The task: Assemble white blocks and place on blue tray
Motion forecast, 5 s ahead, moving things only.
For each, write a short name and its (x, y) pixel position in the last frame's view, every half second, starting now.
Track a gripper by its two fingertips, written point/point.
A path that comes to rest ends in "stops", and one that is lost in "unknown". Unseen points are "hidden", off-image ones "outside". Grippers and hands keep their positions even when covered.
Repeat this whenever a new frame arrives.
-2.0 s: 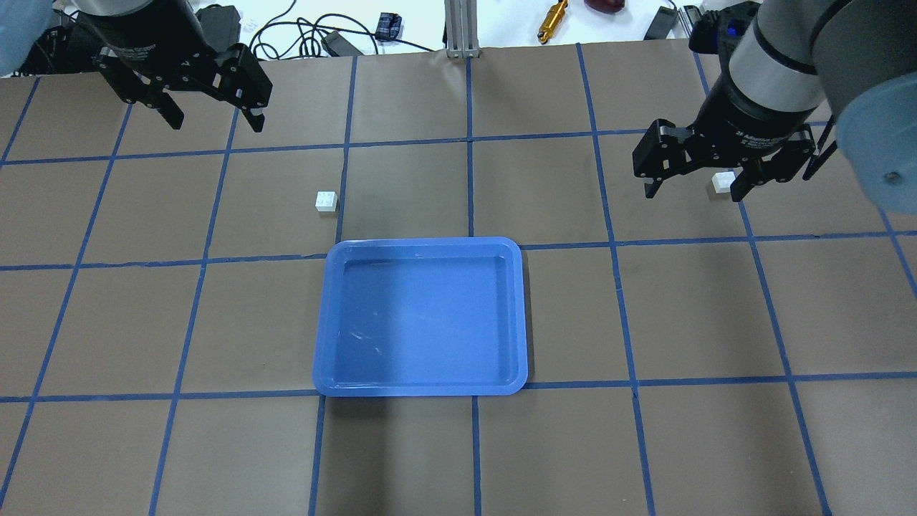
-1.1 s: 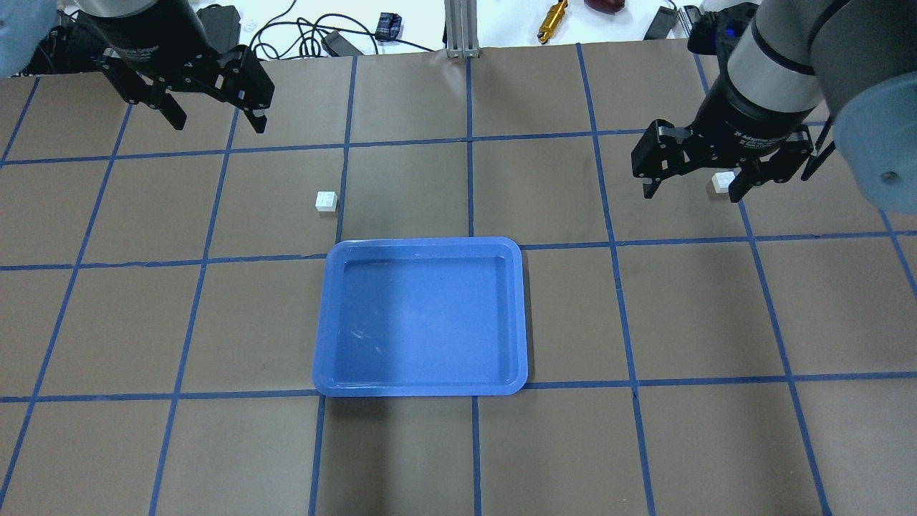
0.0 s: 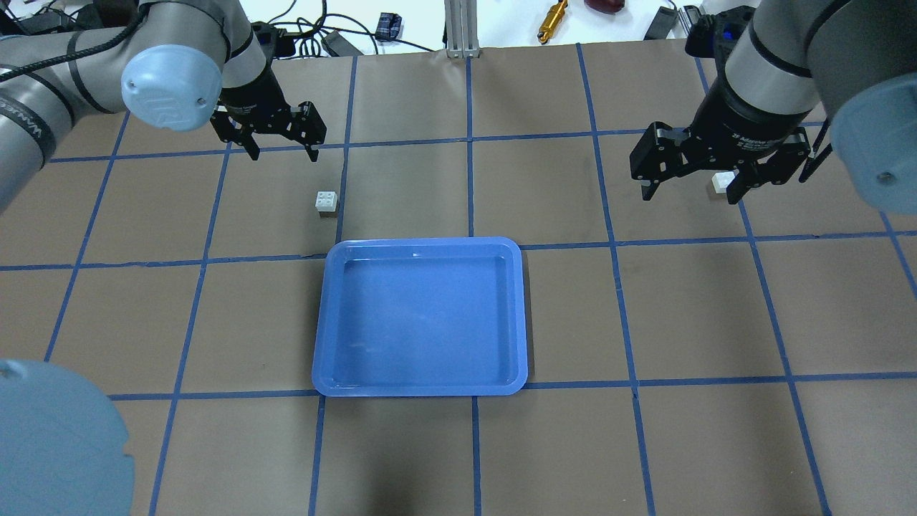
small white block: (327, 202) (327, 202) (327, 202) (327, 202) (327, 202) (324, 196) (319, 186) (333, 197) (370, 233) (390, 277) (412, 305)
robot's left gripper: (258, 156)/(312, 156) (275, 176)/(325, 177) (285, 182)/(332, 184) (290, 193)/(336, 194) (297, 199)/(339, 201) (305, 200)/(335, 201) (310, 193)/(327, 194) (313, 180)/(332, 180) (366, 234)/(387, 234) (390, 286)/(410, 286) (405, 308)/(425, 307)
robot's right gripper: (648, 194)/(726, 198) (651, 184)/(728, 184) (693, 175)/(759, 164) (728, 168)/(779, 148) (751, 167)/(788, 141) (766, 178)/(786, 143) (779, 191)/(787, 150) (785, 195)/(781, 151) (771, 186)/(767, 144) (766, 187)/(760, 145) (757, 194)/(745, 154)

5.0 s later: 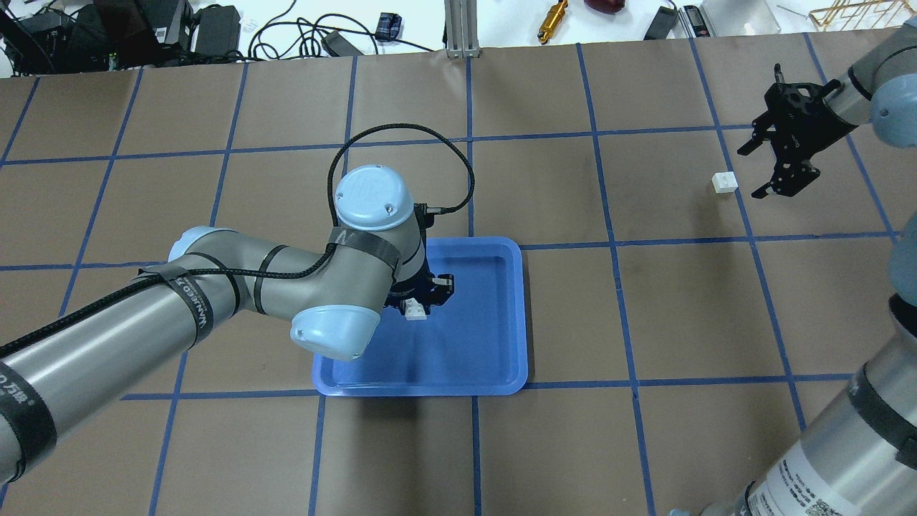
small white block: (724, 182) (724, 182) (724, 182) (724, 182) (724, 183) (721, 184) (690, 157) (634, 140) (577, 161) (524, 200) (489, 242)
robot's left gripper: (406, 309)/(426, 308) (408, 317)/(428, 316) (408, 320)/(430, 318) (395, 305)/(441, 302) (357, 252)/(411, 250) (271, 201)/(331, 202) (222, 170)/(287, 172) stops
robot's right gripper: (756, 194)/(744, 154) (750, 193)/(737, 154) (747, 198)/(734, 162) (744, 202)/(731, 167) (739, 200)/(730, 175) (735, 196)/(729, 181) (715, 175)/(710, 160) (634, 148)/(631, 132) (574, 182)/(571, 165) (526, 220)/(528, 203) (489, 260)/(492, 243)

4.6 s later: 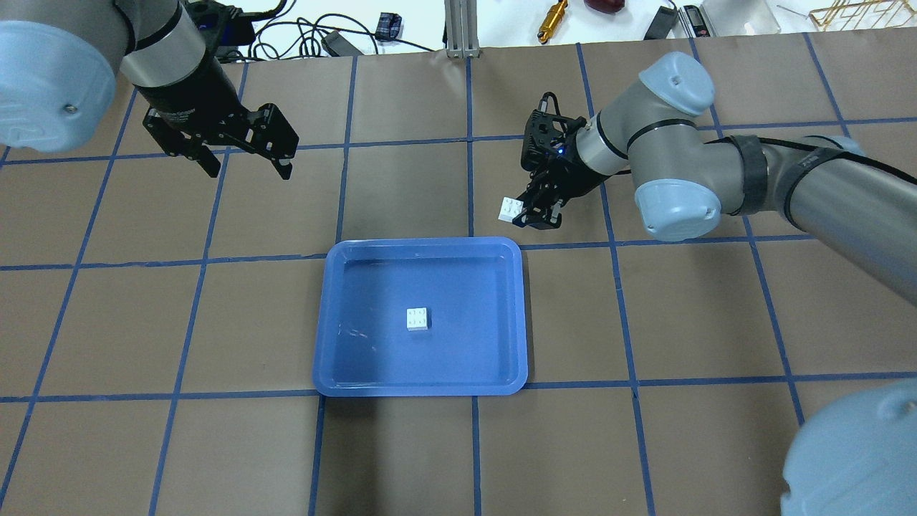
small white block: (510, 211) (481, 253) (454, 293) (451, 301) (441, 310) stops
robot's left gripper: (221, 173)/(286, 174) (222, 174)/(287, 175) (224, 175)/(288, 176) (224, 176)/(289, 177) (224, 177)/(289, 178) (224, 177)/(289, 178) (224, 177)/(288, 178) (224, 177)/(288, 178) (224, 179)/(289, 180) (231, 193)/(294, 193) (259, 229)/(319, 230)
robot's right gripper: (513, 224)/(516, 207) (485, 272)/(488, 254) (464, 305)/(467, 286) (460, 315)/(462, 296) (450, 322)/(452, 303) (448, 323)/(450, 304) (447, 324)/(449, 305) (447, 325)/(449, 306) (447, 327)/(449, 306) (447, 329)/(450, 300) (453, 302)/(462, 253)

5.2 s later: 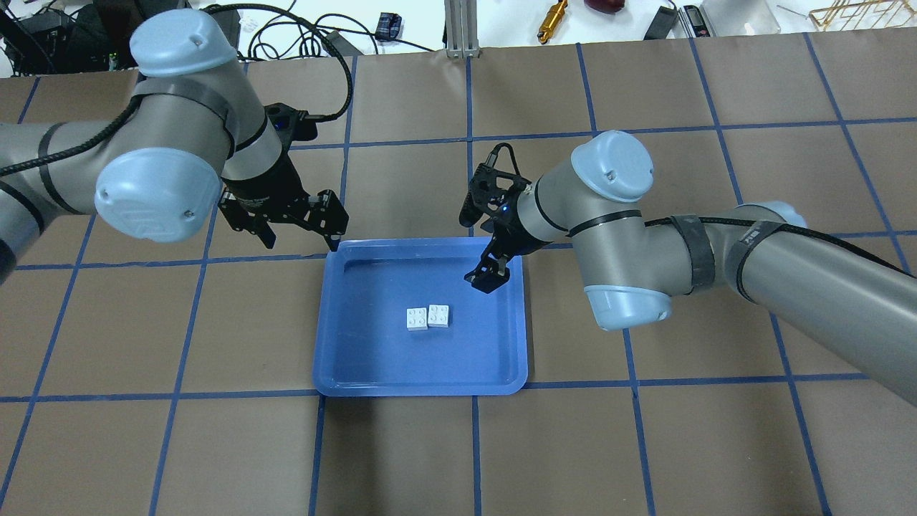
robot's left gripper: (276, 245)/(334, 247) (315, 285)/(371, 285) (335, 304)/(389, 306) (349, 307)/(391, 308) (370, 310)/(381, 310) (388, 316)/(388, 316) (401, 318)/(402, 318) (404, 319)/(405, 319) (405, 317)/(406, 317) (408, 316)/(409, 316) (403, 303)/(403, 303)
robot's right gripper: (467, 281)/(482, 234) (518, 220)/(552, 188) (588, 173)/(633, 154) (612, 164)/(662, 146) (627, 174)/(686, 163) (645, 188)/(716, 189) (679, 194)/(758, 192) (671, 190)/(751, 190) stops

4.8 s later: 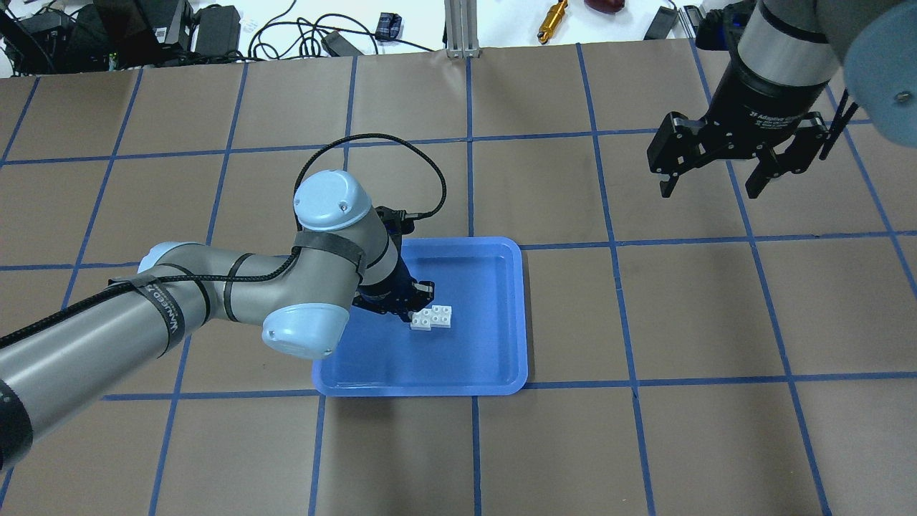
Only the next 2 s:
robot's left gripper: (408, 315)/(408, 315) (384, 280)/(385, 280) (320, 234)/(343, 232) (236, 185)/(302, 179) (191, 160)/(265, 154)

